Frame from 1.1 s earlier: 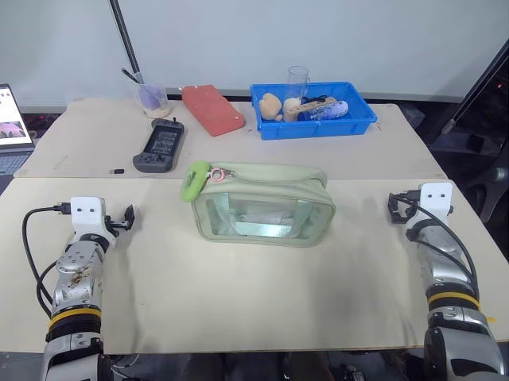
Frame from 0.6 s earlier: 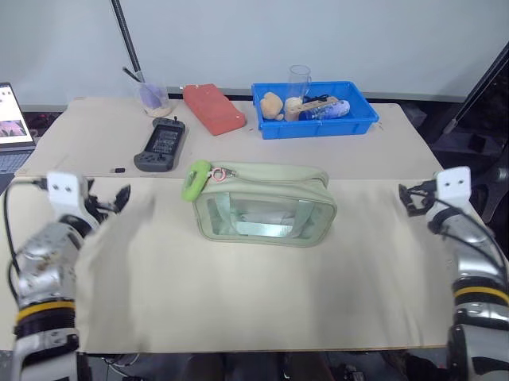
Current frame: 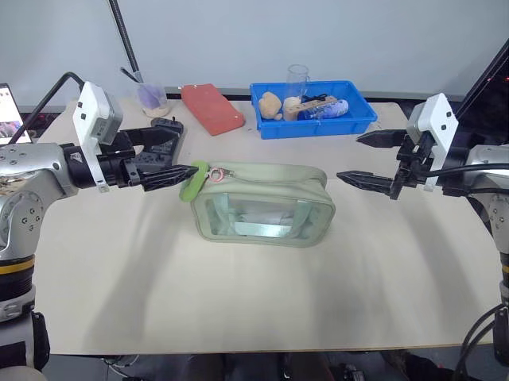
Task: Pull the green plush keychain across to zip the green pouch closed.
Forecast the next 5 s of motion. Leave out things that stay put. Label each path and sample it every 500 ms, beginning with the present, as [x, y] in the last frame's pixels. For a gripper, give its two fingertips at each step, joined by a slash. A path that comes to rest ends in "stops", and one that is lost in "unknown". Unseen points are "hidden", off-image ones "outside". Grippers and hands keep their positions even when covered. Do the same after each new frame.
green zip pouch: [264, 204] [269, 205] [269, 205] [265, 206] [258, 205] [254, 205] [252, 206] [251, 207] [251, 207] [247, 210] [247, 209]
green plush keychain: [196, 180] [202, 179] [202, 179] [198, 180] [193, 178] [190, 177] [186, 176] [184, 172] [184, 156] [232, 175] [230, 173]
left gripper: [199, 169]/[179, 135] [189, 198]/[170, 169] [200, 202]/[181, 171] [203, 206]/[186, 172] [204, 200]/[193, 183] [198, 194]/[190, 184] [194, 197]/[185, 178] [187, 188]/[179, 175] [181, 165]/[176, 159] [229, 191]/[224, 181] [212, 199]/[206, 181]
right gripper: [336, 175]/[356, 140] [315, 200]/[327, 158] [321, 214]/[331, 173] [323, 210]/[330, 200] [318, 204]/[323, 197] [314, 202]/[320, 195] [312, 203]/[317, 196] [310, 204]/[316, 197] [310, 204]/[316, 197] [305, 206]/[310, 199] [305, 206]/[310, 198]

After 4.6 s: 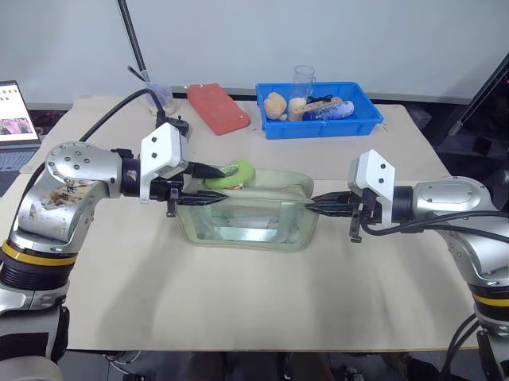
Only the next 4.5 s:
green plush keychain: [230, 175] [230, 173] [230, 172] [231, 172] [234, 173] [245, 164] [281, 157] [336, 172] [330, 200] [316, 217]
left gripper: [229, 197]/[226, 175] [208, 199]/[201, 183] [196, 200]/[187, 189] [197, 198]/[190, 191] [199, 199]/[191, 192] [199, 200]/[191, 194] [197, 199]/[189, 193] [193, 197]/[186, 190] [190, 199]/[180, 182] [178, 200]/[160, 166]
right gripper: [305, 206]/[310, 199] [305, 205]/[310, 198] [309, 197]/[316, 181] [279, 173]/[292, 145] [226, 162]/[242, 140] [242, 162]/[252, 151] [281, 154]/[289, 149] [337, 171]/[346, 166] [337, 193]/[351, 186] [343, 208]/[363, 187]

